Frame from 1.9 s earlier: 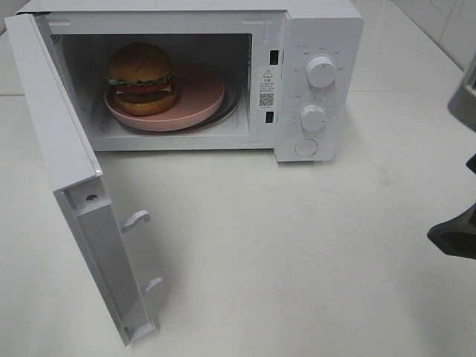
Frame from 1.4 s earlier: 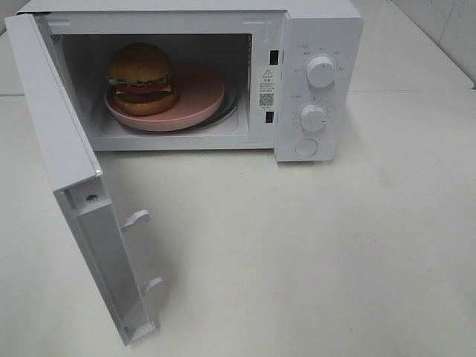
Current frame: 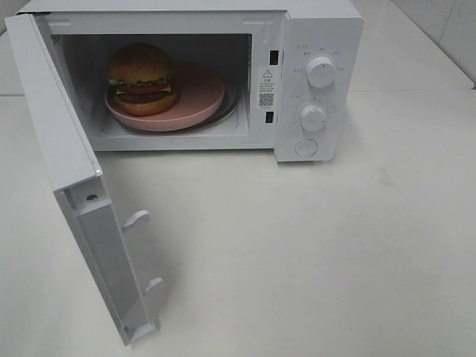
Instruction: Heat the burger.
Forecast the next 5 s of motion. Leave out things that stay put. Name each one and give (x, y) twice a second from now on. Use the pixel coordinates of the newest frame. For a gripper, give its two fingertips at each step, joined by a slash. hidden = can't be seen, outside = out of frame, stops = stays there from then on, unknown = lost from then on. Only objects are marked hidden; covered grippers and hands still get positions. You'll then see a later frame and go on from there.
white microwave door: (74, 162) (74, 162) (74, 162) (74, 162) (74, 162) (74, 162) (74, 162) (74, 162) (74, 162) (127, 127) (152, 105)
left gripper: outside outside outside outside outside outside outside outside (25, 116)/(0, 118) (91, 112)/(38, 108) (149, 90)/(88, 87)

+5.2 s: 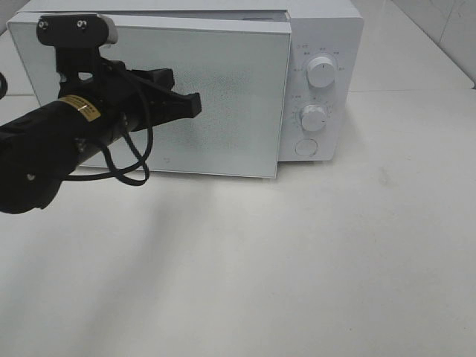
left gripper: (170, 77)/(112, 76) (210, 62)/(152, 61) (228, 59)/(170, 57) (231, 72)/(173, 69) (244, 108)/(187, 99) (217, 131)/(167, 119) (132, 136)/(97, 122) (47, 141)/(28, 125) outside outside outside

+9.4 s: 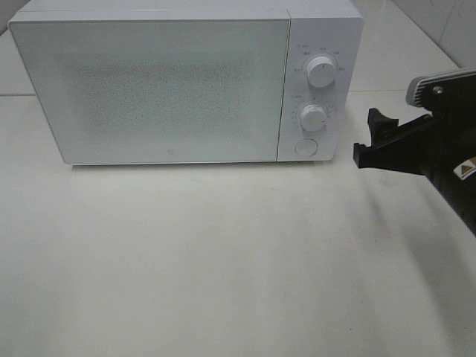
right gripper: (373, 112)/(435, 118) (340, 118)/(402, 121) (306, 123)/(369, 124) (297, 116)/(357, 117) (291, 109)/(348, 110) (284, 112)/(342, 113) (289, 114)/(335, 115) (296, 116)/(329, 116) (302, 116)/(324, 119) (307, 111)/(319, 124) (312, 107)/(314, 129)

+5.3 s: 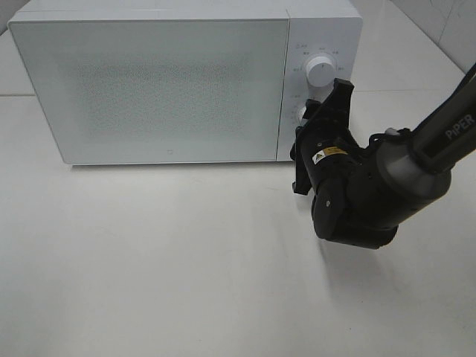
right gripper: (315, 106)/(311, 129) (314, 106)/(311, 130) (314, 106)/(312, 130) (305, 100)/(324, 124) (296, 94)/(337, 116) (280, 123)/(337, 124) (313, 155)/(366, 123) (367, 186)/(418, 142) (411, 207)/(464, 165) outside outside

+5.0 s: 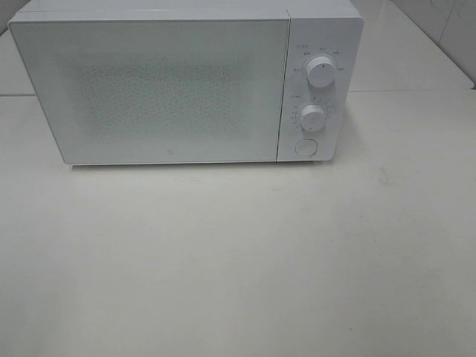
right gripper: outside outside outside outside outside (432, 64)/(475, 68) (438, 77)/(475, 85) (422, 108)/(472, 116) (383, 138)/(446, 144) (345, 148)/(410, 152) (326, 143)/(389, 153)

